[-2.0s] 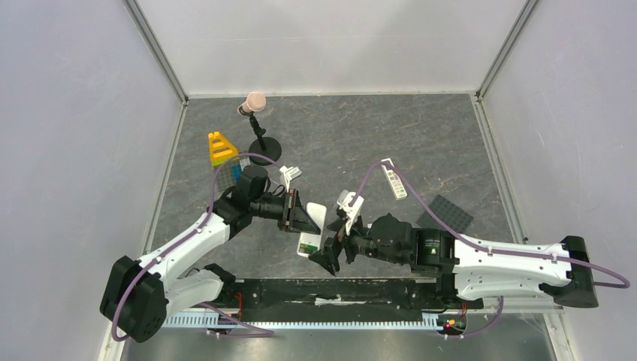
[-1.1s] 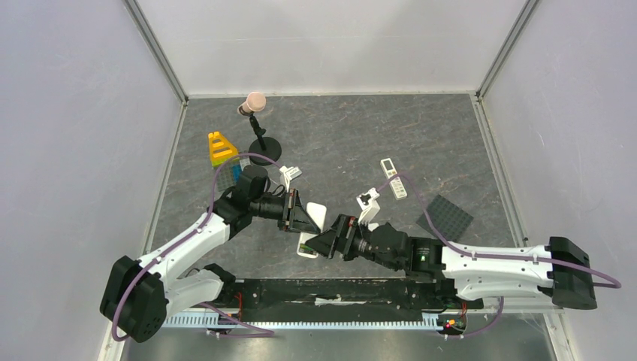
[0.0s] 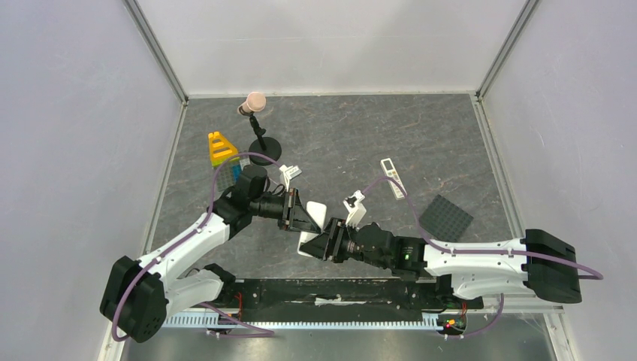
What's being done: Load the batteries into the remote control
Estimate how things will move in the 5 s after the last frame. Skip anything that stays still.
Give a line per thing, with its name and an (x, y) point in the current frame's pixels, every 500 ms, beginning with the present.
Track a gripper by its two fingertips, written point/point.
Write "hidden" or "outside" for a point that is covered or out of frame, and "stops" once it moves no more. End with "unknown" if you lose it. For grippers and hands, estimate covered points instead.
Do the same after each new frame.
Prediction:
wide white remote control: (312, 228) (312, 227) (315, 222) (315, 223) (314, 223) (311, 219) (294, 212) (289, 209) (286, 209) (294, 213) (303, 220)
left gripper: (320, 230)/(313, 229) (322, 229)/(314, 228) (324, 224)/(316, 224) (324, 224)/(317, 224) (323, 224)/(316, 224) (321, 219)/(314, 219) (304, 210)/(298, 213) (299, 206)/(293, 209) (296, 206)/(290, 209) (300, 207)/(294, 211) (306, 215)/(300, 217)
right gripper: (301, 247)/(308, 241) (301, 246)/(308, 241) (304, 246)/(311, 241) (305, 246)/(313, 242) (306, 242)/(313, 239) (306, 241)/(312, 237) (302, 234)/(308, 231) (290, 222)/(297, 228) (288, 224)/(295, 228) (297, 228)/(303, 233) (306, 236)/(312, 239)

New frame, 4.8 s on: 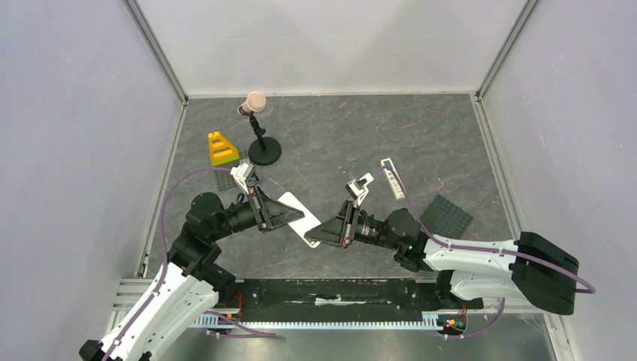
wide white remote control: (302, 219) (305, 220) (300, 217) (296, 214) (297, 215) (298, 214) (295, 211) (289, 204) stops
left gripper: (305, 214)/(299, 216) (308, 215)/(302, 217) (303, 212)/(296, 216) (299, 210)/(291, 215) (300, 211)/(292, 215) (301, 210)/(293, 214) (298, 206)/(290, 211) (292, 200)/(284, 204) stops
right gripper: (306, 234)/(312, 238) (307, 237)/(313, 240) (336, 229)/(343, 235) (365, 218)/(375, 231) (366, 215)/(379, 235) (360, 215)/(370, 236) (354, 220)/(366, 236) (349, 228)/(375, 239) (351, 241)/(378, 246) (352, 237)/(379, 243) (353, 234)/(379, 240)

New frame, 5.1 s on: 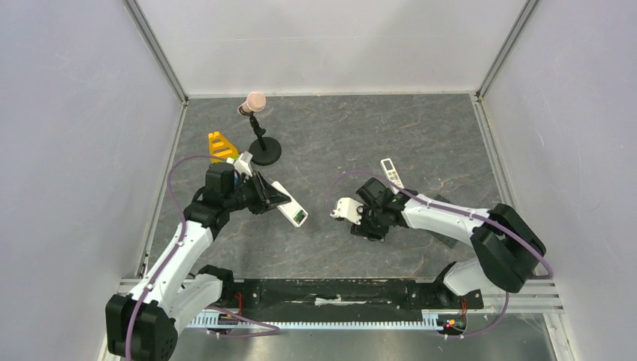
right gripper: (353, 231)/(379, 238) (333, 231)/(347, 225) (318, 229)/(324, 216) (312, 226)/(317, 214) (309, 226)/(316, 214) (304, 225)/(314, 214) (301, 223)/(313, 215) (299, 220)/(312, 216) stops

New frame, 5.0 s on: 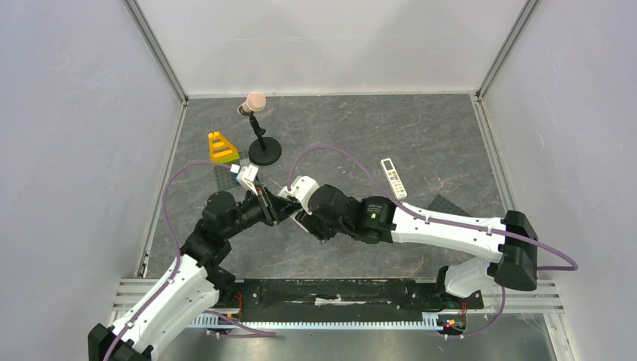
right gripper: (298, 217)/(311, 217) (297, 215)/(309, 215) (296, 214)/(309, 214) (296, 216)/(309, 215) (296, 217)/(310, 216) (297, 217)/(310, 216) (298, 217)/(310, 216) (299, 216)/(314, 223) (301, 215)/(319, 229) stops

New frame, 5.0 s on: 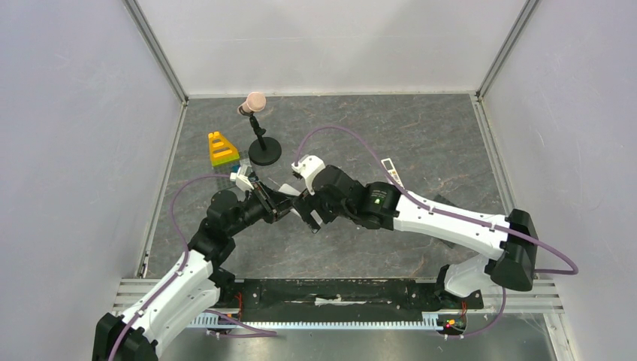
wide white remote control: (301, 206) (301, 206) (302, 204) (302, 203) (299, 199) (294, 193) (299, 204) (303, 215) (307, 219) (316, 211) (323, 204)
small white battery cover: (315, 218) (316, 217) (317, 214) (317, 213) (314, 209) (310, 205) (311, 220) (312, 234) (313, 239) (321, 230) (328, 222)
left gripper: (301, 200)/(293, 205) (302, 200)/(294, 205) (303, 198)/(295, 204) (301, 197)/(294, 203) (299, 192)/(292, 198) (297, 185)/(289, 192) (304, 196)/(296, 202) (310, 209)/(302, 212) (310, 215)/(302, 216) (305, 208)/(299, 208) (300, 202)/(295, 201)
right gripper: (302, 209)/(318, 227) (317, 214)/(333, 202) (316, 213)/(329, 209) (315, 211)/(323, 213) (311, 208)/(318, 211) (306, 205)/(313, 208) (309, 214)/(316, 217) (315, 229)/(327, 215) (311, 236)/(320, 221) (318, 227)/(326, 218) (325, 217)/(332, 215)

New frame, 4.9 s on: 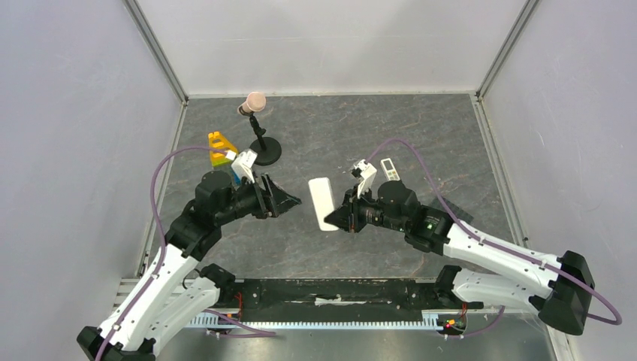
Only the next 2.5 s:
wide white remote control: (323, 204) hidden hidden hidden (367, 197) (367, 197)
left gripper: (302, 201)/(296, 200) (292, 203)/(287, 203) (289, 204)/(284, 205) (290, 205)/(285, 207) (271, 203)/(265, 207) (238, 207)/(231, 227)
right gripper: (324, 219)/(331, 216) (326, 201)/(336, 206) (322, 198)/(338, 209) (319, 197)/(338, 210) (343, 192)/(356, 215) (409, 181)/(412, 209)

